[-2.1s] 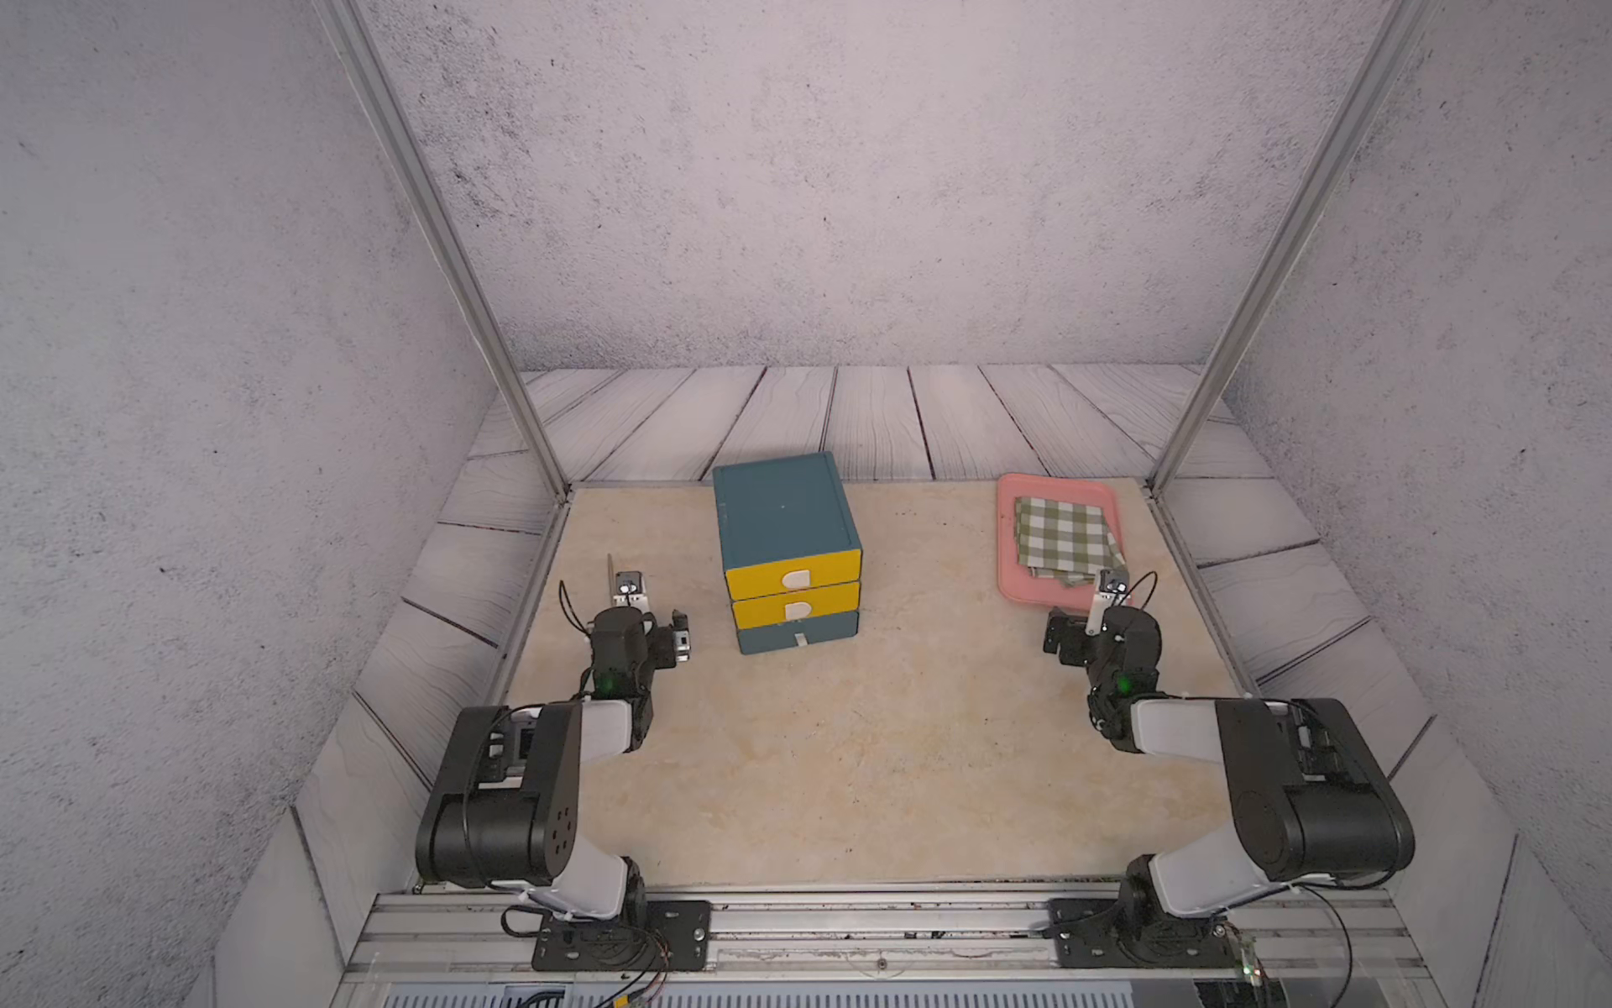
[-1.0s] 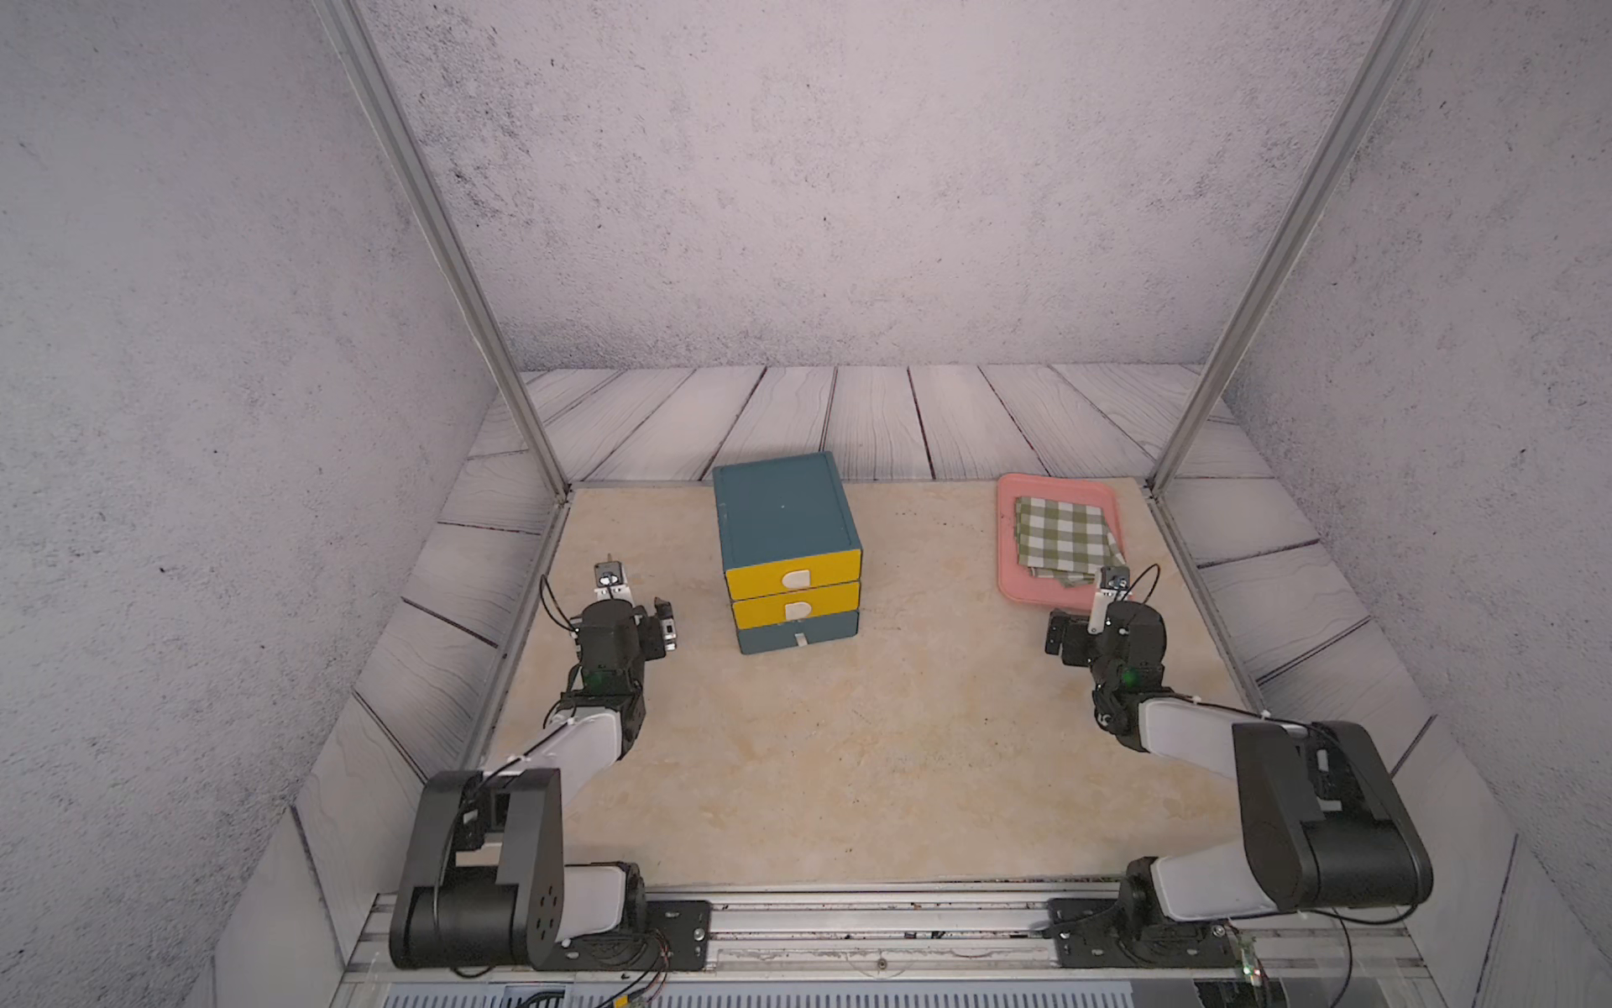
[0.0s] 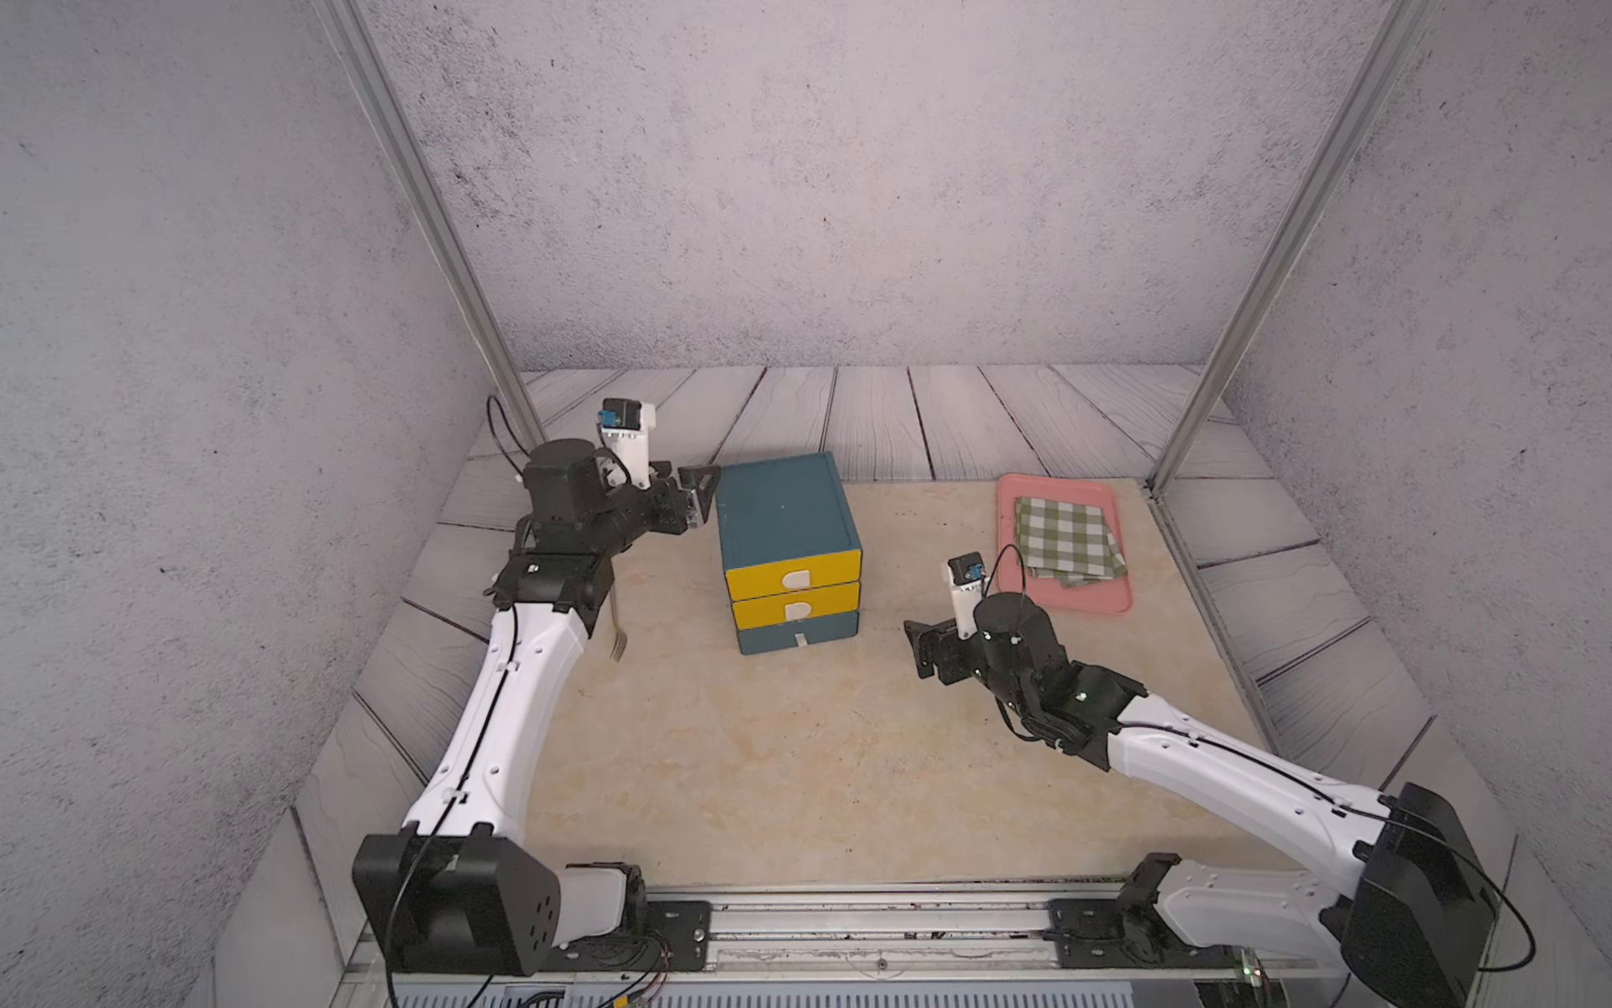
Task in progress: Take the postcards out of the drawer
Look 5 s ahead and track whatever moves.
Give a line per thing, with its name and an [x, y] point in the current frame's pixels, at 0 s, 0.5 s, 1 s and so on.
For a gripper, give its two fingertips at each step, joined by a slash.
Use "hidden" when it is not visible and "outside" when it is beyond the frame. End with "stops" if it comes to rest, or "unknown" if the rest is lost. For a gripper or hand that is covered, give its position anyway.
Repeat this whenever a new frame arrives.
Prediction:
robot's left gripper: [671, 466]/[719, 470] [758, 475]/[797, 482] [766, 489]/[804, 497] [759, 505]/[798, 519] stops
robot's right gripper: [908, 624]/[966, 605] [842, 609]/[900, 587] [813, 592]/[870, 573] [800, 593]/[854, 573] [787, 599]/[840, 577] [781, 597]/[833, 576] [779, 585]/[831, 566] stops

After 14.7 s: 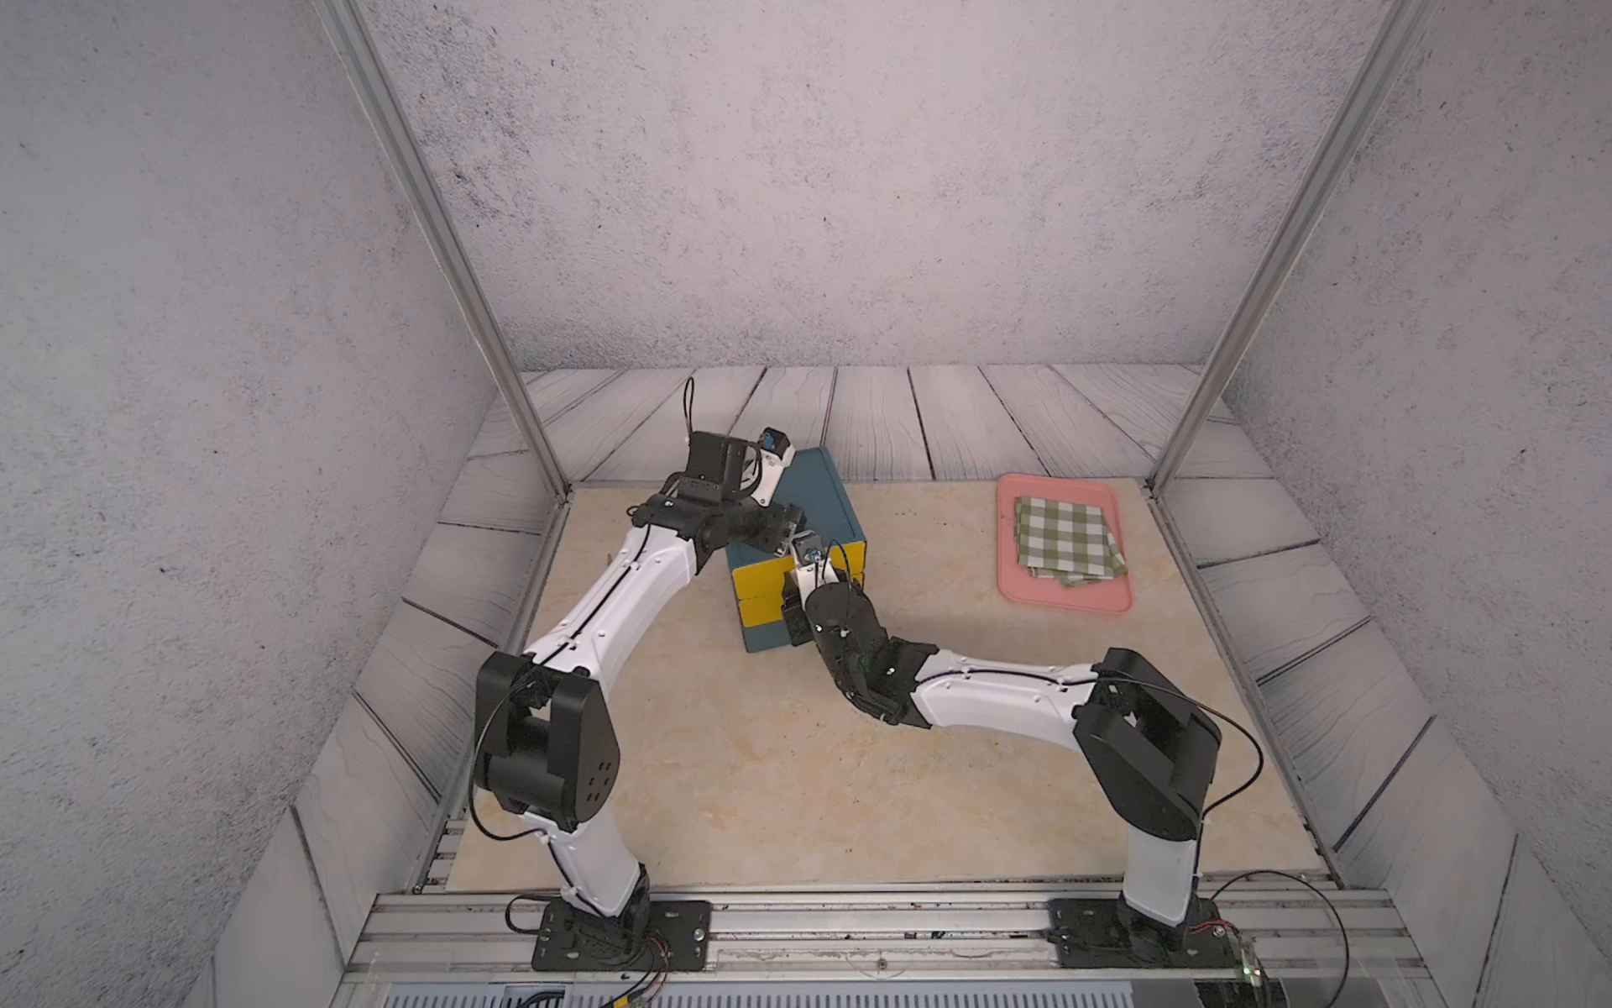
yellow top drawer: [791, 532] [790, 532] [788, 532] [788, 532] [788, 532] [788, 532] [788, 532] [790, 538] [795, 557] [803, 582] [809, 603]
robot's right gripper: [789, 573]/[815, 564] [793, 572]/[811, 566] [804, 590]/[819, 585] [788, 600]/[842, 579] [770, 576]/[829, 557] [774, 574]/[822, 560] [785, 571]/[811, 564] [785, 574]/[810, 567] [790, 593]/[815, 584] [801, 627]/[826, 618] [811, 655]/[837, 645]

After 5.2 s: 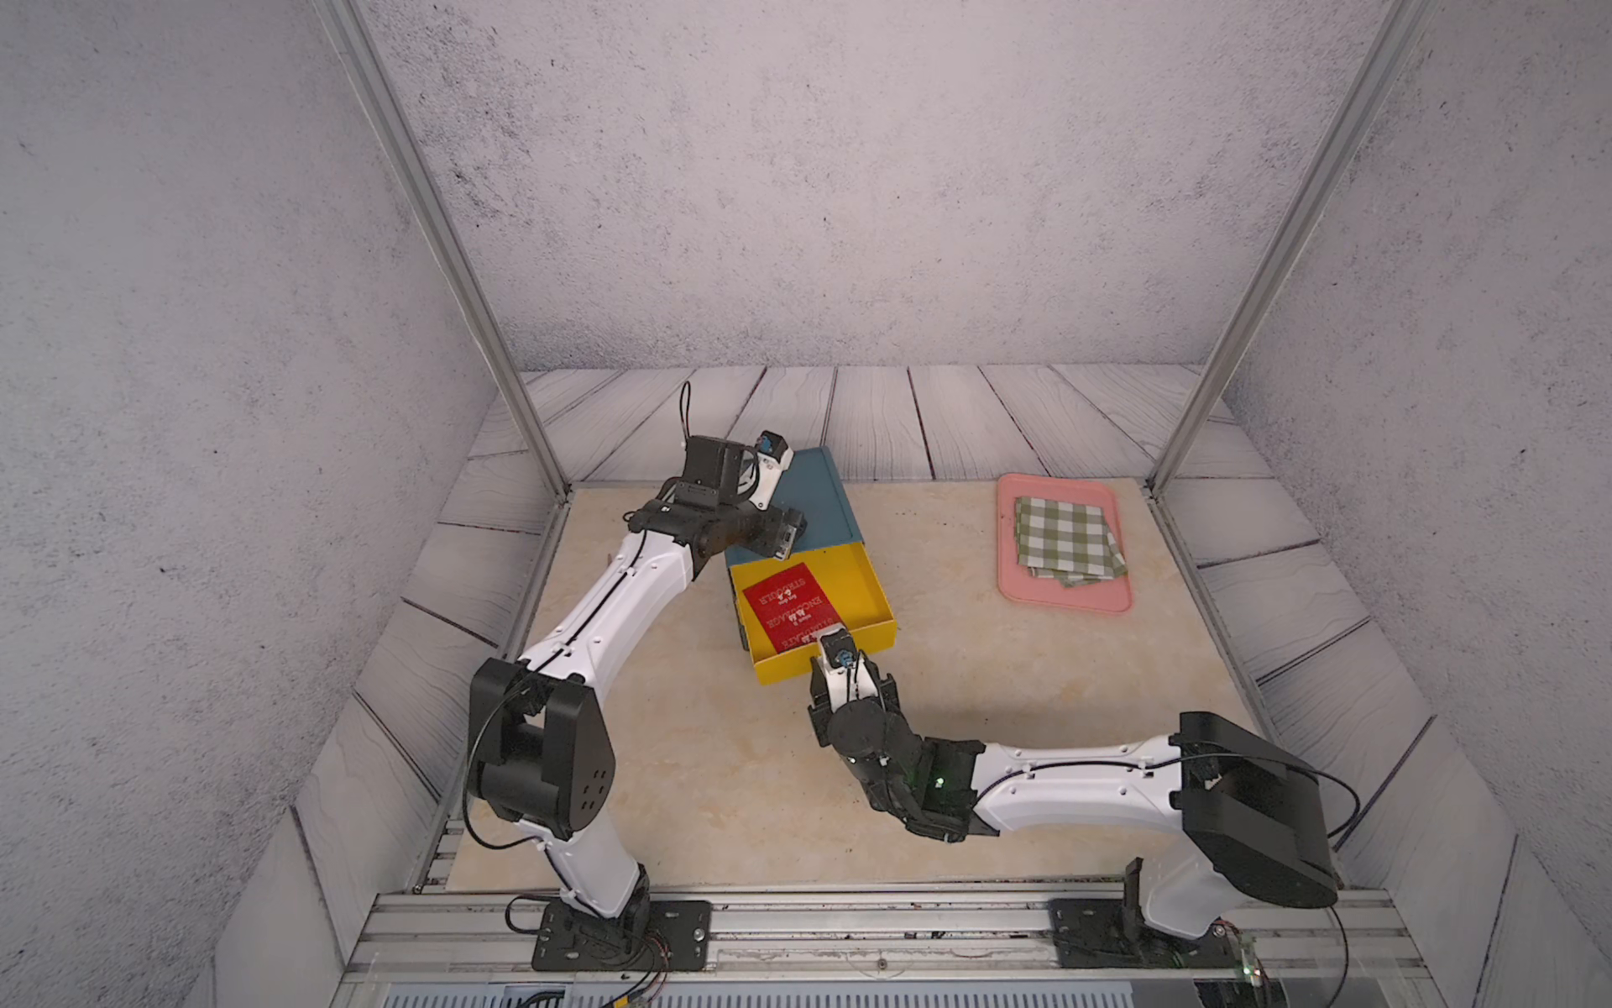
robot's left gripper: [761, 509]/[804, 528] [760, 509]/[804, 528] [760, 509]/[804, 528] [758, 511]/[803, 529] [733, 510]/[783, 528] [719, 590]/[758, 599] [728, 612]/[759, 617] [730, 617]/[760, 623] stops
robot's right gripper: [815, 660]/[841, 650] [815, 670]/[841, 660] [814, 673]/[844, 662] [802, 688]/[857, 664] [832, 688]/[895, 655] [877, 596]/[940, 567] [828, 599]/[878, 572] [808, 609]/[855, 586] [795, 616]/[843, 594] stops

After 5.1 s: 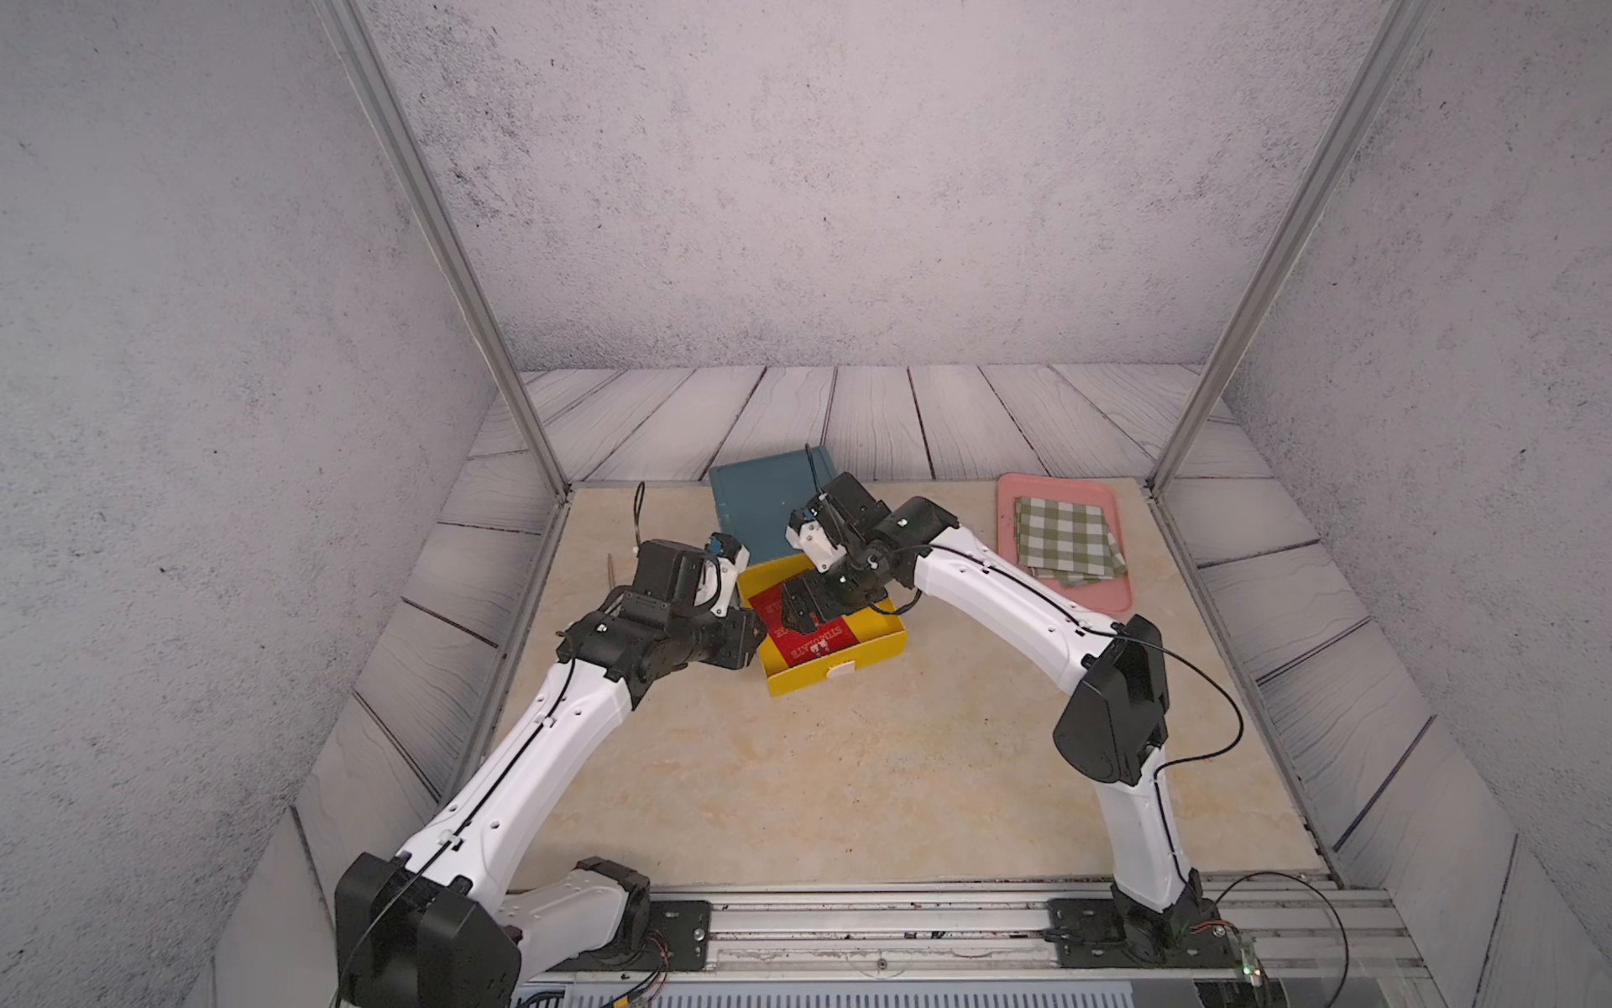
robot's right gripper: [785, 622]/[836, 602] [782, 622]/[833, 604] [789, 614]/[842, 594] [788, 622]/[840, 602] [777, 624]/[828, 605] [768, 626]/[817, 609] [762, 621]/[812, 608] [760, 614]/[809, 607] [756, 612]/[804, 607] stops

